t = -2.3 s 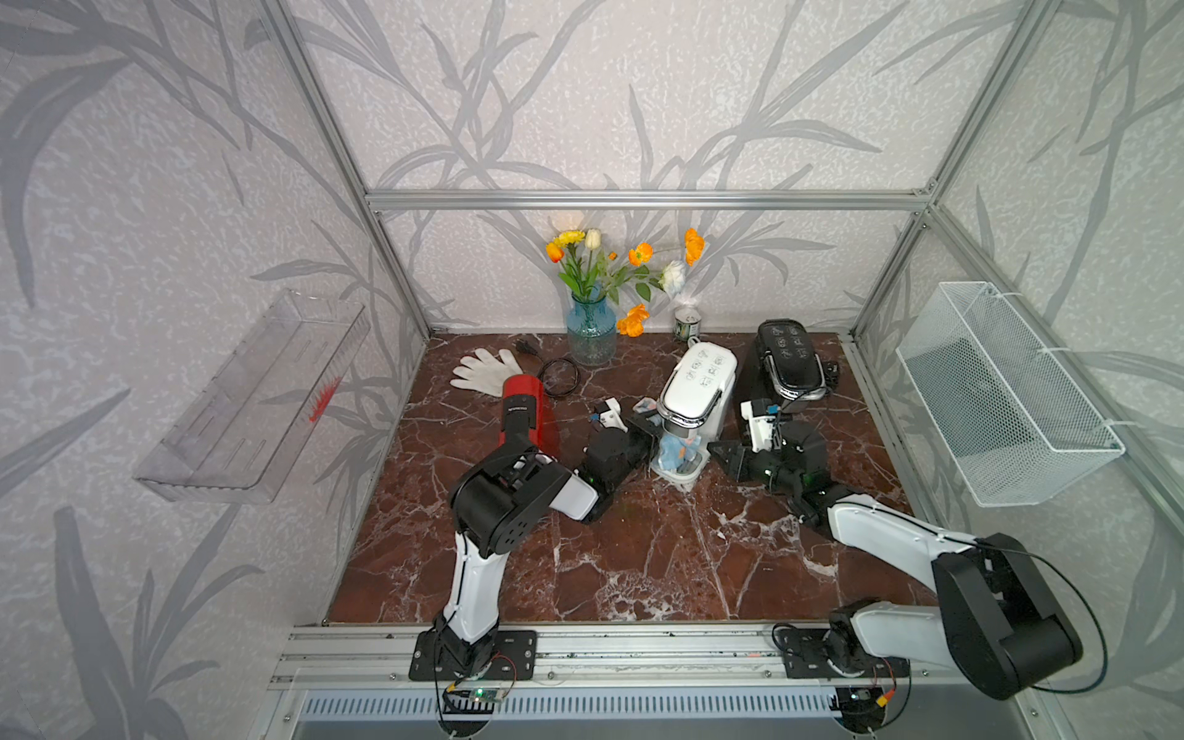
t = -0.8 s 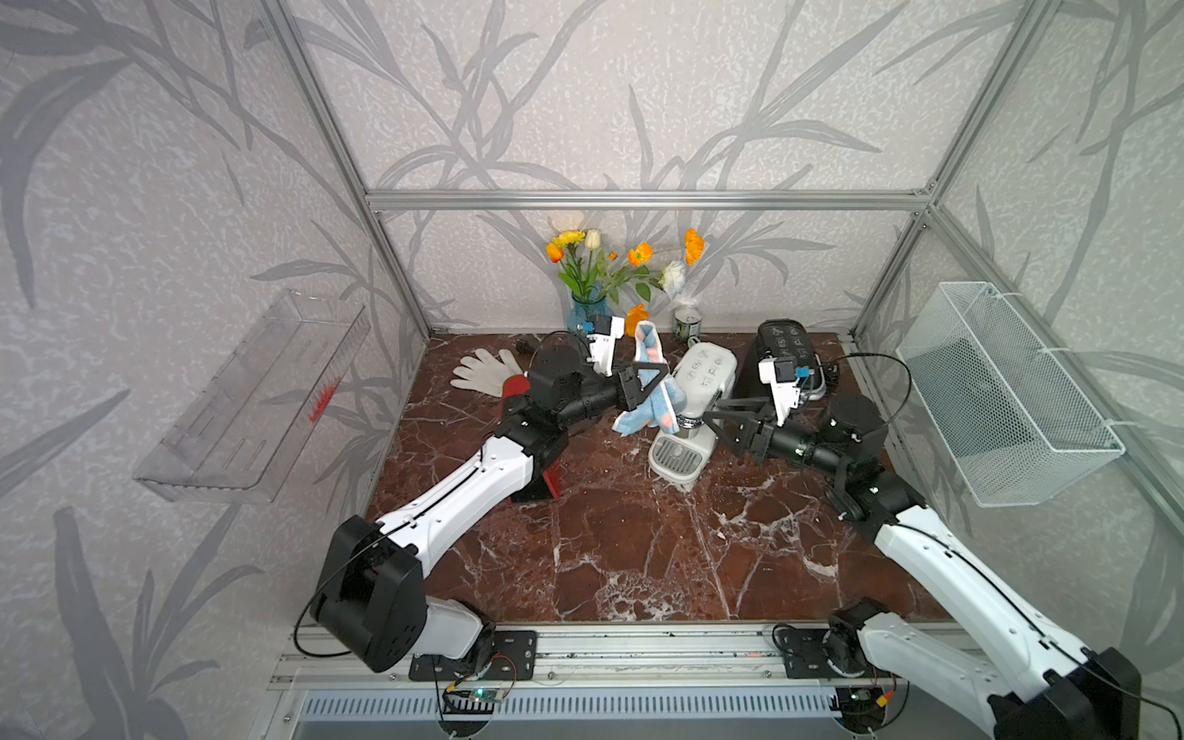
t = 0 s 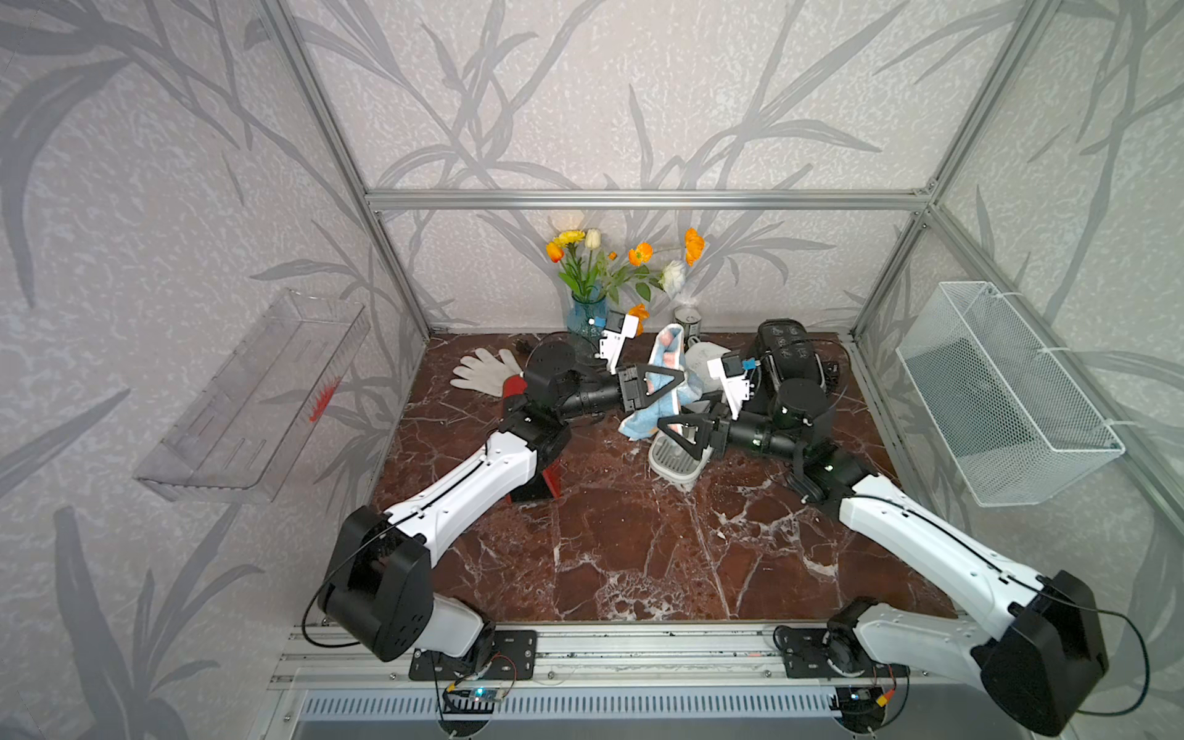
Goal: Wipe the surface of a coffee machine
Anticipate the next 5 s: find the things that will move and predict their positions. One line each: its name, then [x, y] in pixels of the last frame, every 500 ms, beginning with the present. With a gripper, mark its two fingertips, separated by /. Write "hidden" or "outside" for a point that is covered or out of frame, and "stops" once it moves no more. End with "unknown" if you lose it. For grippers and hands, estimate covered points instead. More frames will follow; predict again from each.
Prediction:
pastel striped cloth: [660, 388] [660, 381] [660, 392] [676, 437] [690, 493] [680, 464] [699, 449] [719, 430] [707, 451] [673, 455] [664, 451]
left gripper: [683, 374]/[684, 379] [683, 368]/[684, 374] [681, 376]/[681, 381] [670, 370]/[672, 393] [638, 372]/[640, 389] [636, 376]/[640, 391] [636, 379]/[640, 392] [639, 384]/[643, 397] [645, 388]/[647, 401] stops
right gripper: [673, 409]/[659, 427] [664, 401]/[655, 413] [659, 413]/[657, 420] [678, 444]/[676, 452] [693, 500]/[691, 507] [681, 465]/[679, 473] [696, 444]/[694, 452] [714, 433]/[712, 440] [705, 449]/[703, 456] [675, 451]/[673, 458] [666, 447]/[665, 454]

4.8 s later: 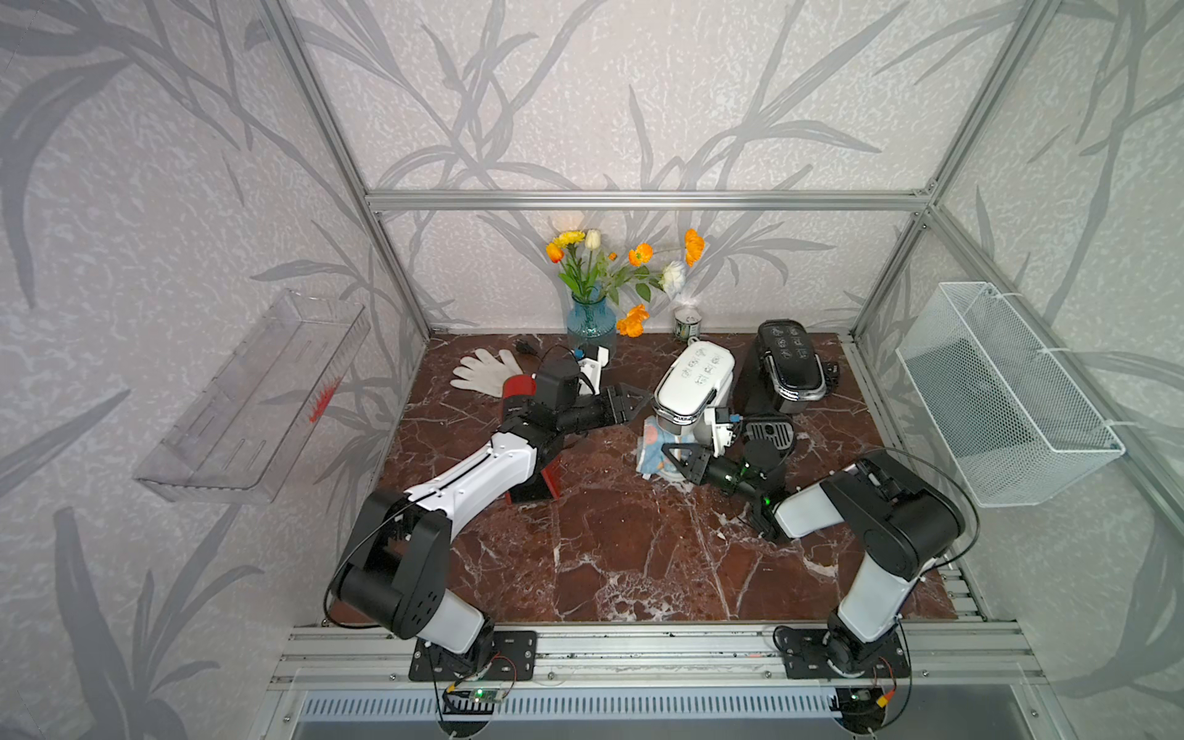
pastel striped cloth: [662, 448] [666, 455] [715, 430] [727, 413] [719, 431] [704, 446] [682, 438] [646, 435] [658, 427] [714, 405] [759, 379]
white coffee machine: [692, 405] [692, 405] [691, 408] [690, 408] [688, 406] [685, 402] [662, 393] [635, 390] [629, 390] [635, 391] [638, 392]
left gripper: [651, 390]/[653, 403] [651, 390]/[653, 403] [662, 384]/[664, 397] [671, 382]/[671, 393] [677, 378]/[677, 387] [679, 370]/[679, 379] [658, 361]/[658, 370] [640, 375]/[640, 384] [639, 384]/[639, 393] [653, 383]/[653, 393] [668, 379]/[668, 389]
right gripper: [664, 444]/[662, 451] [670, 451]/[668, 459] [715, 434]/[713, 442] [725, 416]/[723, 423] [715, 432]/[713, 440] [700, 447]/[699, 454] [677, 438]/[675, 445] [645, 426]/[645, 433] [658, 426]/[657, 434] [714, 411]/[713, 418] [759, 386]/[758, 394]

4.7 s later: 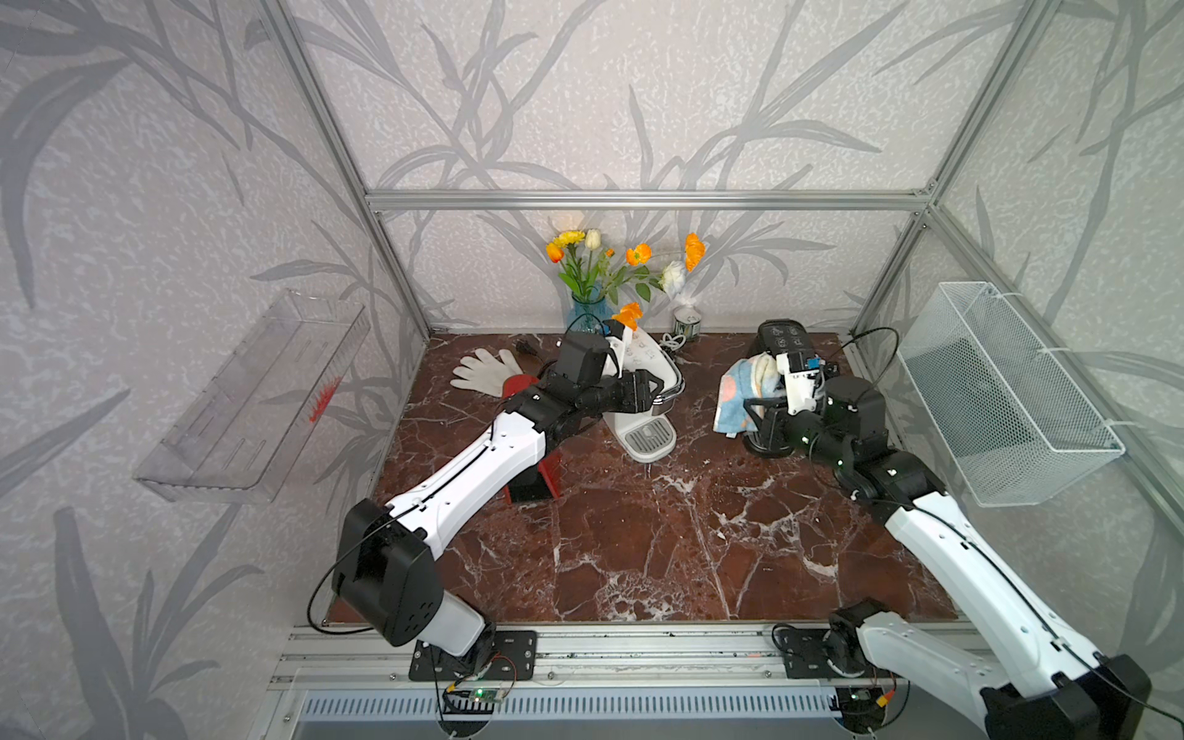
pastel striped cloth: [746, 392] [768, 371] [790, 350] [771, 316] [779, 302] [780, 305] [777, 322] [814, 329] [812, 357] [796, 400] [793, 399]
black coffee machine: [779, 383] [779, 383] [779, 383] [779, 383] [779, 383] [779, 383] [779, 383] [777, 383] [766, 386] [756, 386] [753, 385]
left gripper: [662, 381]/[662, 390] [673, 378]/[672, 388] [683, 376]/[681, 387] [727, 374]/[725, 385] [753, 383]/[751, 392] [751, 383]/[750, 392] [753, 380]/[751, 391] [752, 376]/[750, 387] [743, 366]/[741, 377] [734, 358]/[732, 369] [730, 358]/[728, 369]
right gripper: [746, 400]/[744, 407] [768, 377]/[767, 385] [790, 355]/[790, 363] [771, 324]/[771, 331] [775, 309]/[775, 316] [779, 314]/[778, 322] [778, 331]/[776, 339] [811, 340]/[809, 348] [805, 362]/[803, 370] [788, 397]/[786, 404] [783, 401]/[781, 408]

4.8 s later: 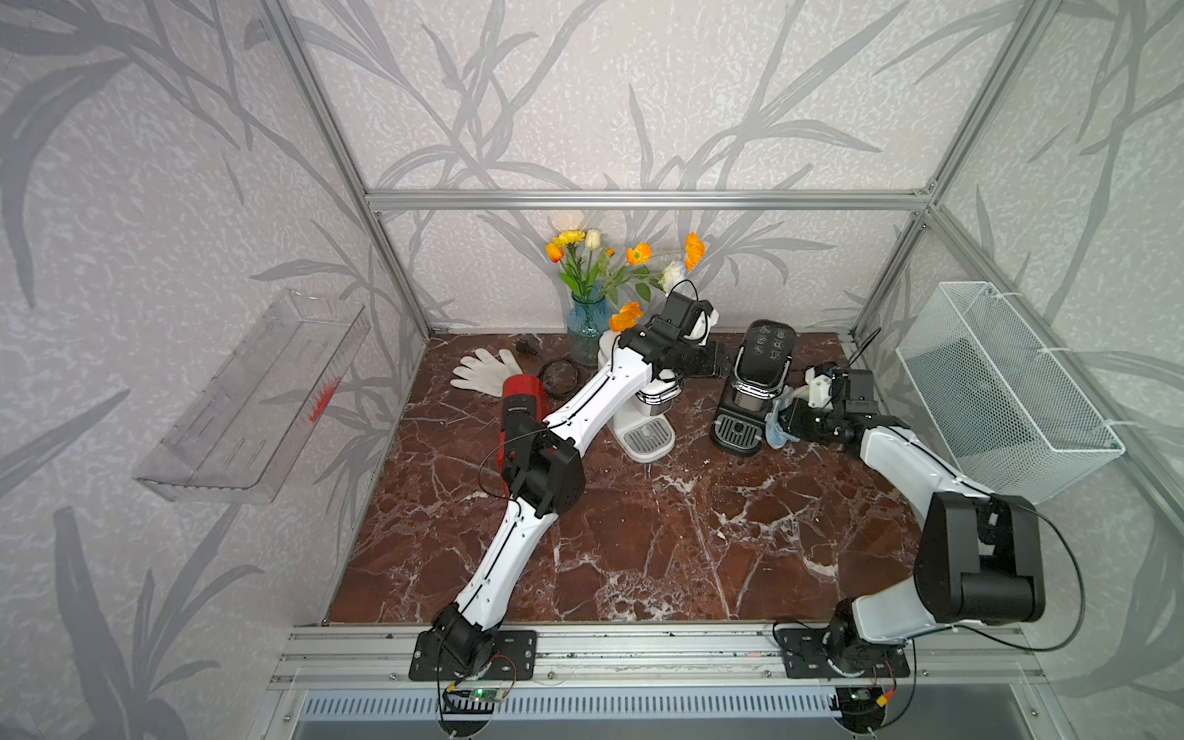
pastel striped cloth: [788, 413] [801, 379] [807, 362] [783, 414] [788, 404] [793, 395] [791, 392] [762, 419] [743, 434] [768, 404] [793, 373]
right gripper: [779, 413]/[777, 420] [790, 383]/[788, 390] [795, 368]/[794, 376] [777, 414]/[775, 422] [780, 406]/[778, 414] [784, 399]/[782, 406] [781, 397]/[779, 404] [755, 420]/[753, 427] [739, 433]/[738, 440] [765, 405]/[762, 413] [790, 377]/[786, 385]

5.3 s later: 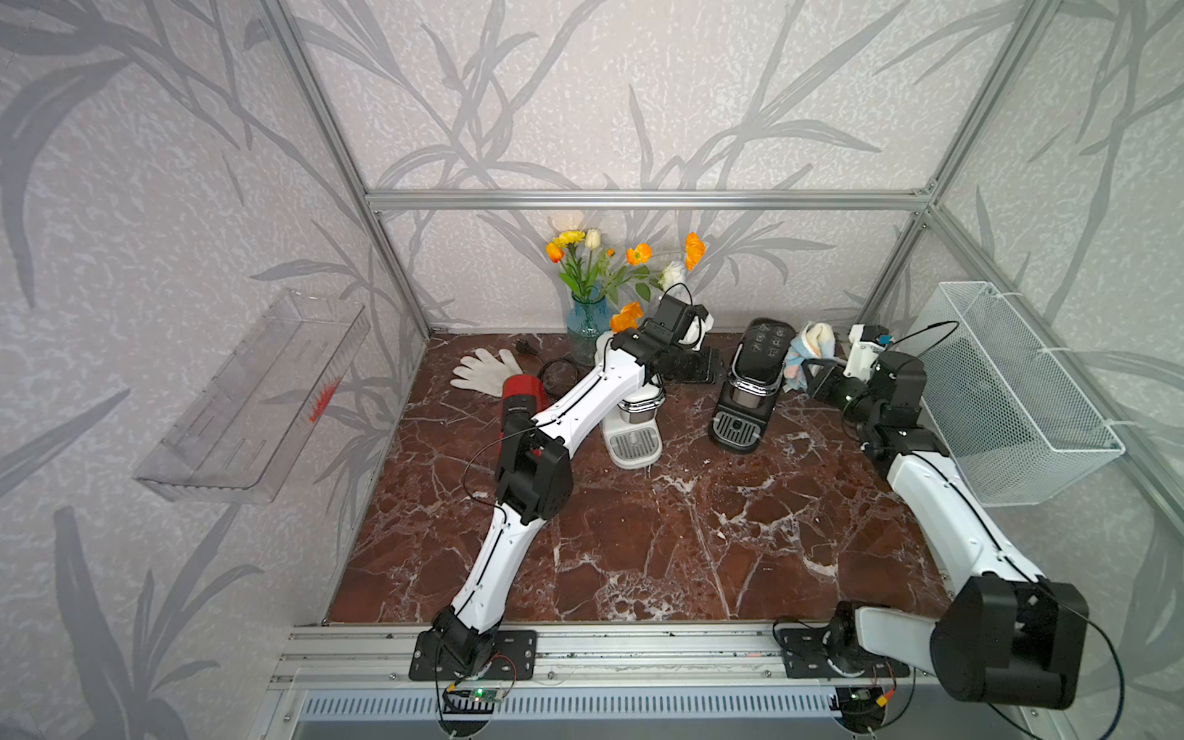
pastel striped cloth: [808, 355] [800, 380] [792, 404] [808, 390] [815, 391] [807, 398] [810, 402] [818, 406] [808, 406] [780, 407] [768, 431]
black coffee machine: [753, 383] [755, 384] [756, 385] [760, 386] [762, 388] [770, 390] [776, 389] stops
left gripper: [723, 363]/[722, 374] [728, 364]/[726, 375] [732, 366]/[730, 377] [737, 371]/[735, 382] [740, 375]/[738, 386] [758, 393]/[754, 404] [774, 403]/[770, 414] [769, 417]/[766, 427] [750, 428]/[748, 437] stops
right gripper: [805, 361]/[801, 368] [793, 382]/[790, 389] [781, 403]/[779, 410] [792, 391]/[790, 398] [800, 393]/[798, 400] [794, 403]/[792, 410] [797, 409]/[794, 417] [807, 416]/[803, 423] [801, 417]/[797, 423] [777, 421]/[773, 426] [771, 446]/[766, 450]

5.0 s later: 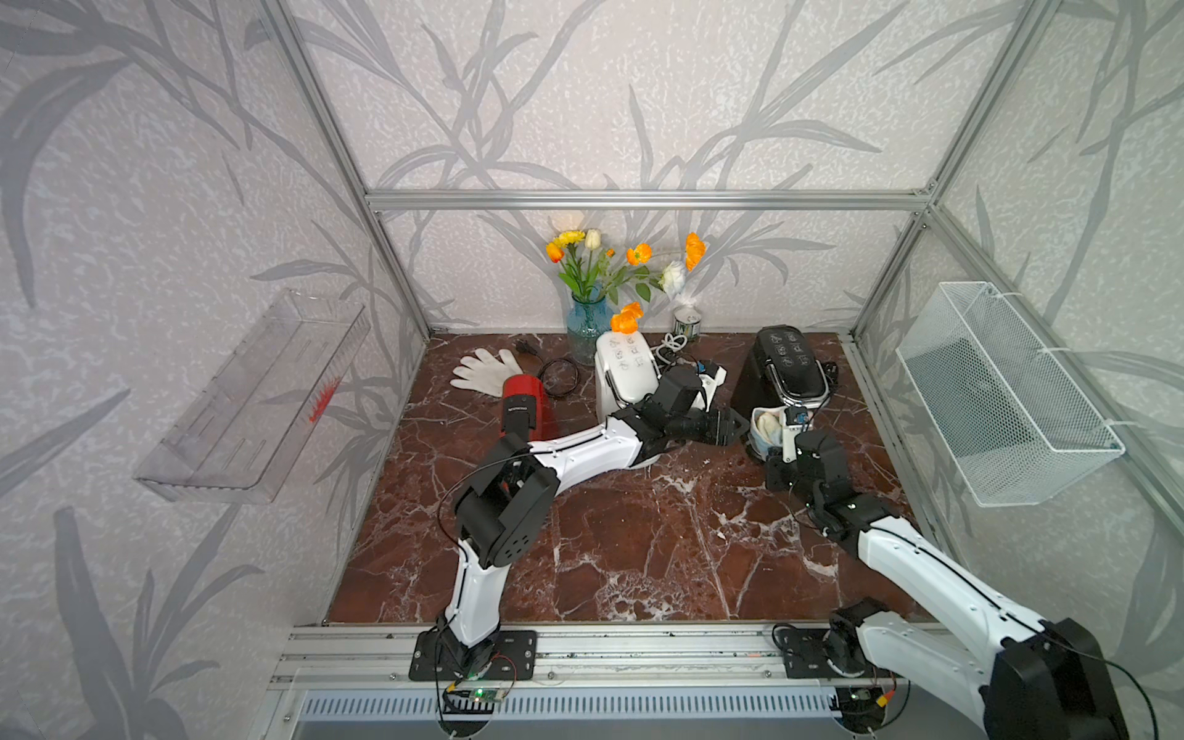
pastel striped cloth: [768, 431] [779, 422] [771, 433] [764, 444] [753, 423] [757, 418] [762, 409] [767, 400] [770, 395] [763, 390] [736, 357]
left gripper: [751, 424]/[749, 433] [751, 424]/[749, 433] [744, 420]/[742, 429] [736, 416]/[734, 425] [732, 393]/[732, 409] [746, 381]/[744, 405] [759, 384]/[758, 402] [773, 387]/[772, 398] [781, 390]/[781, 397] [774, 382]/[774, 390] [747, 340]/[747, 350]
right gripper: [771, 446]/[766, 450] [783, 431]/[777, 437] [776, 440]/[770, 446] [770, 450]/[764, 455] [759, 433]/[755, 438] [760, 427]/[757, 433] [757, 420]/[753, 426] [755, 413]/[749, 419] [759, 410]/[750, 417] [776, 417]/[761, 427] [792, 435]/[777, 446]

